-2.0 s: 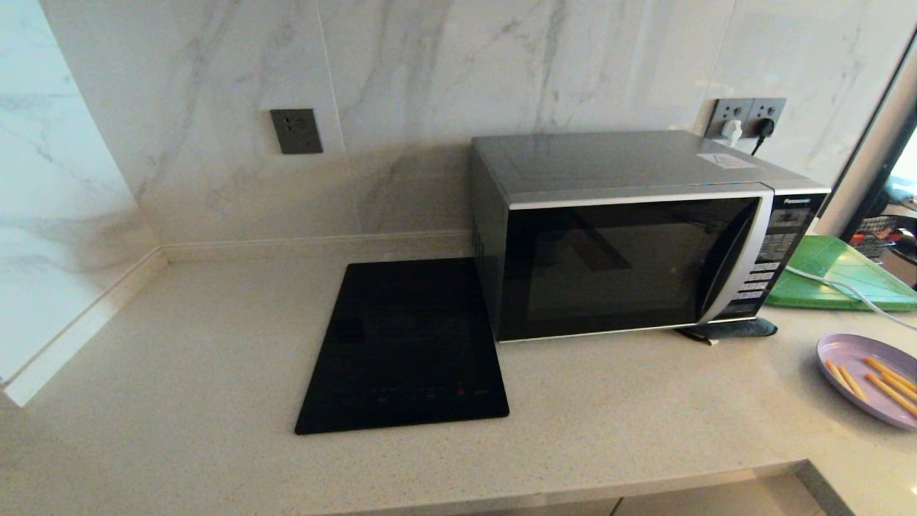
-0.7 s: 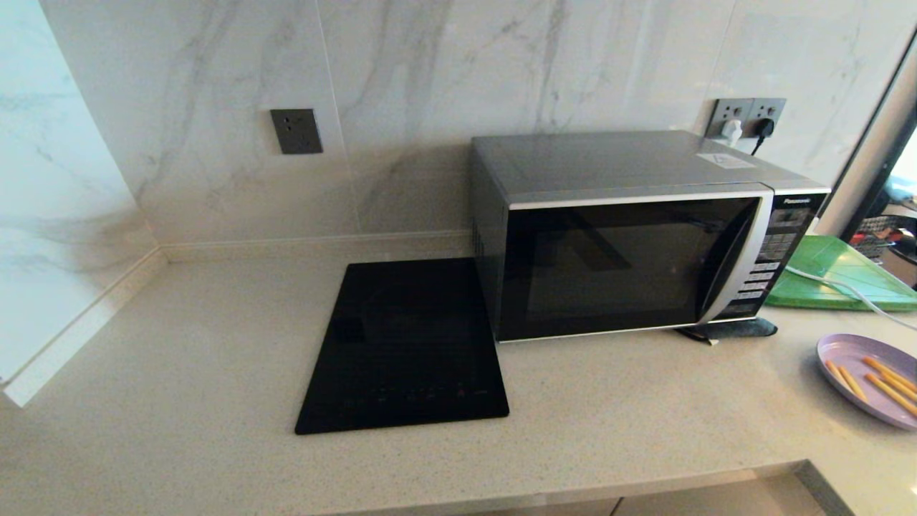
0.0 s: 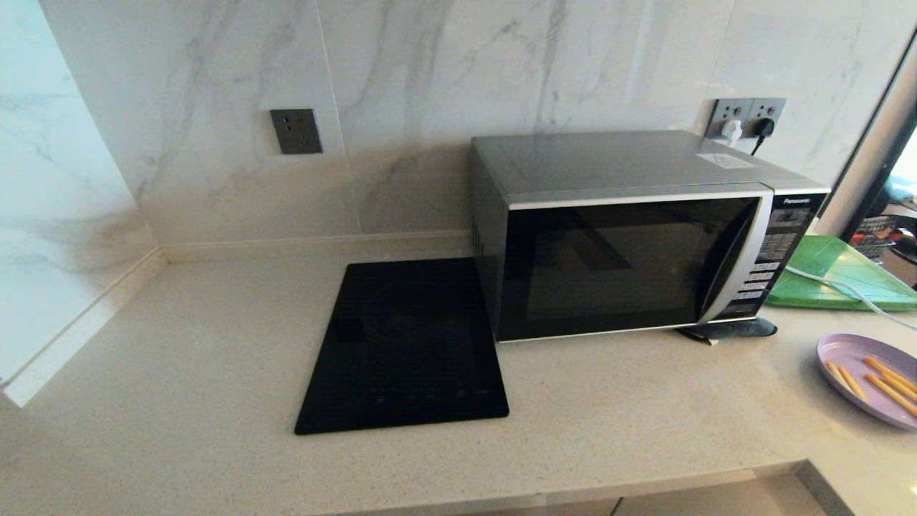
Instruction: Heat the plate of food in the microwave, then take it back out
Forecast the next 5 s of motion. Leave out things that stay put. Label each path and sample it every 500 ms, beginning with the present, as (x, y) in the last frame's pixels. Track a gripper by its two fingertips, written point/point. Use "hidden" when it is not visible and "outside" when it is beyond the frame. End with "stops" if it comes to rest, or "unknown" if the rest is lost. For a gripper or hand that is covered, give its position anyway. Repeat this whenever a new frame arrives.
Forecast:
robot's right gripper: outside outside outside (910, 251)/(913, 251) (800, 268)/(802, 268) (754, 263)/(811, 271) (749, 258)/(826, 274) (776, 252)/(865, 271) (822, 246)/outside (795, 238)/(891, 257) (784, 228)/(864, 262)

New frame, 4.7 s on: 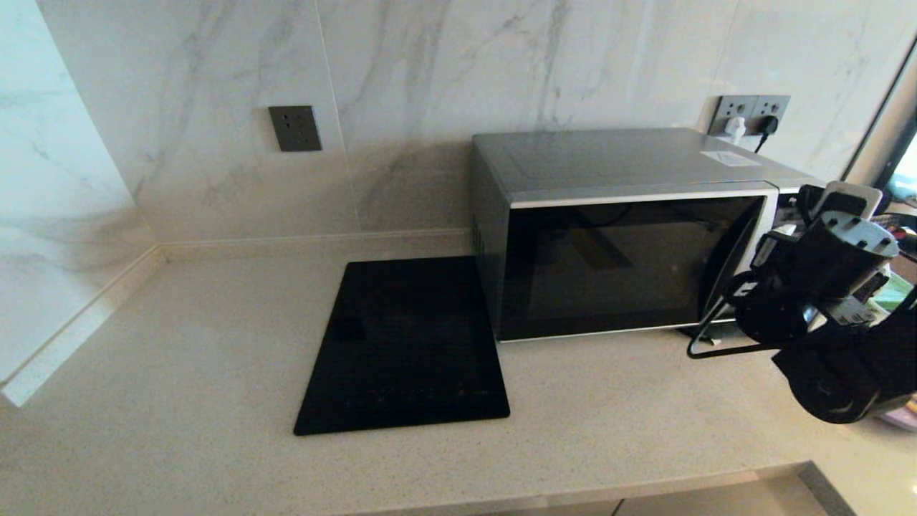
robot's right gripper: (790, 229)/(878, 256) (777, 232)/(853, 268) (746, 254)/(823, 286) (725, 262)/(798, 291) (720, 262)/(788, 290) (739, 269)/(807, 298) (750, 271)/(818, 301) (766, 273)/(838, 306) (774, 279)/(824, 301) (780, 289)/(791, 293) (755, 289)/(770, 295)

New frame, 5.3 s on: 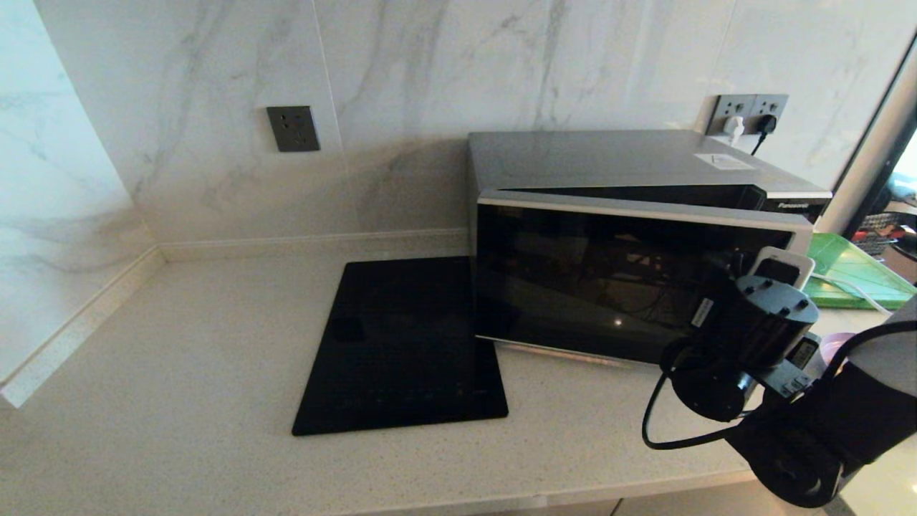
robot's right gripper: (748, 291)/(765, 298) (751, 296)/(768, 303) (735, 294)/(784, 311) (717, 290)/(788, 315) (659, 298)/(738, 321) (622, 266)/(713, 284) (746, 104)/(888, 110) (735, 143)/(861, 104) (792, 70)/(882, 82) (747, 126)/(827, 161) (761, 154)/(842, 172)

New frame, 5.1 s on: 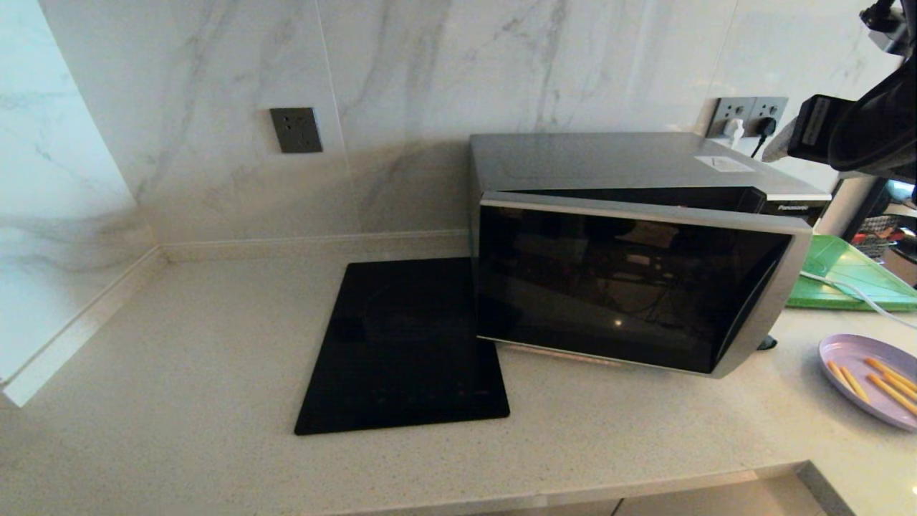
microwave door: (636, 282) (636, 282) (636, 283) (639, 285) (647, 294) (659, 316) (659, 346) (612, 377) (512, 376) (521, 377) (530, 378)
robot's right gripper: (764, 156)/(838, 172) (783, 177)/(785, 177) (771, 203)/(773, 204) (759, 218)/(761, 218) (764, 234)/(766, 234) (767, 255)/(769, 255) (739, 286)/(741, 287) (753, 299)/(755, 300) (895, 306)/(898, 307) outside outside

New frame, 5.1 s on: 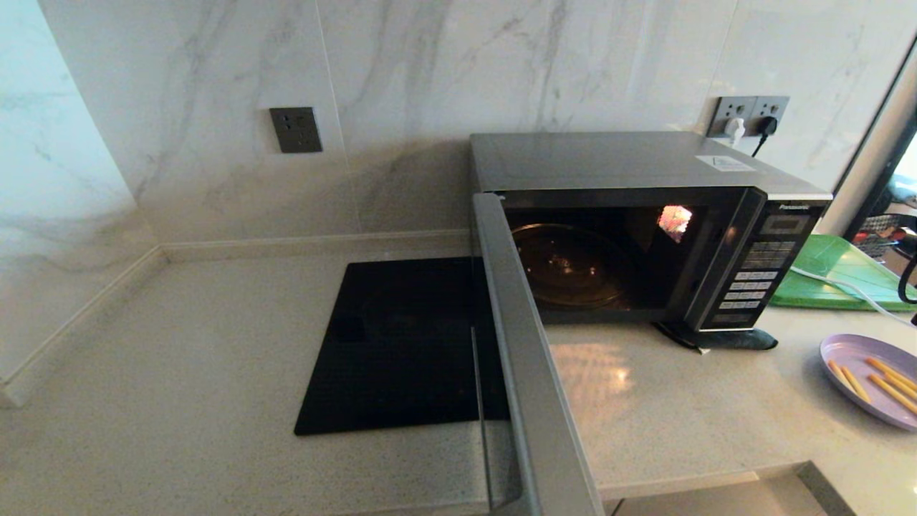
microwave door: (532, 378) (519, 377) stops
purple plate of fries: (883, 383) (883, 383) (883, 383) (883, 383) (883, 383) (883, 383) (883, 383) (883, 383) (883, 383) (876, 379) (863, 372)
robot's right gripper: outside outside outside outside outside outside outside outside outside (906, 405)/outside (913, 425)/(914, 426)

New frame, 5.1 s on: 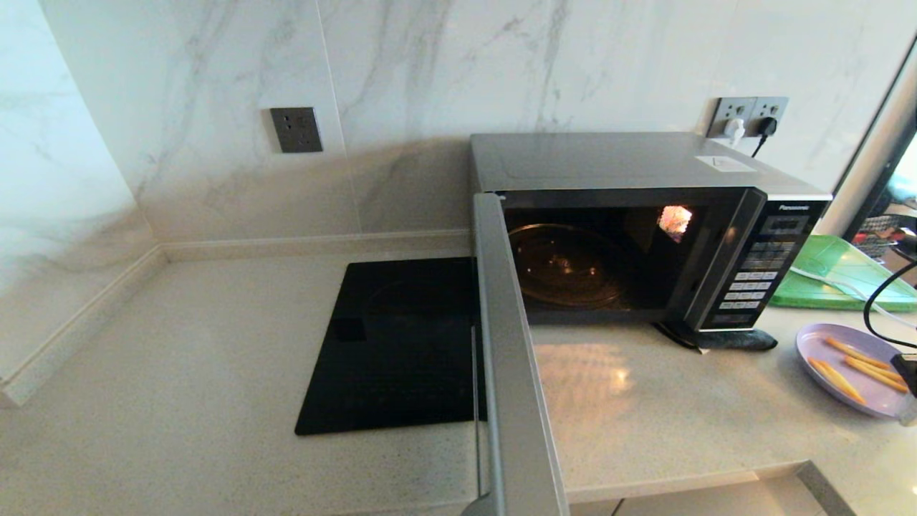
purple plate of fries: (861, 371) (862, 369) (865, 369) (869, 367) (874, 365) (878, 361) (883, 356) (886, 360) (880, 355) (870, 344) (835, 337)
robot's right gripper: (912, 425)/(913, 427) (912, 426)/(912, 428) outside outside outside outside outside outside outside outside outside

